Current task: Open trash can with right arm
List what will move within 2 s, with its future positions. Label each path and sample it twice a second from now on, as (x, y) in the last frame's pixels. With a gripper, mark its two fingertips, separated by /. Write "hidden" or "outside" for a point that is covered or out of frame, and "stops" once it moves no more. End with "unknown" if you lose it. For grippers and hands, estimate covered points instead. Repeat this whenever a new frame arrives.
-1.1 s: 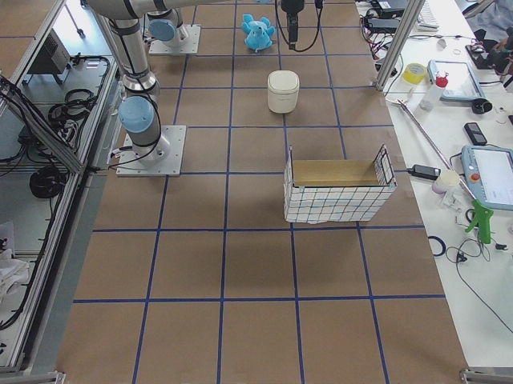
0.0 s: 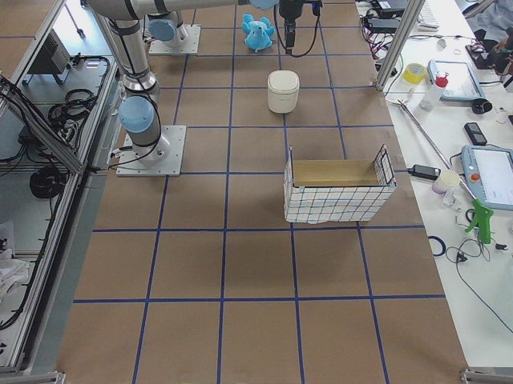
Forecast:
white trash can lid: (283, 79) (283, 79) (283, 79) (283, 78) (284, 67)
black robot gripper: (289, 54)/(289, 53) (287, 66)/(287, 64) (286, 77)/(286, 76) (284, 84)/(284, 82) (284, 66)/(284, 65)

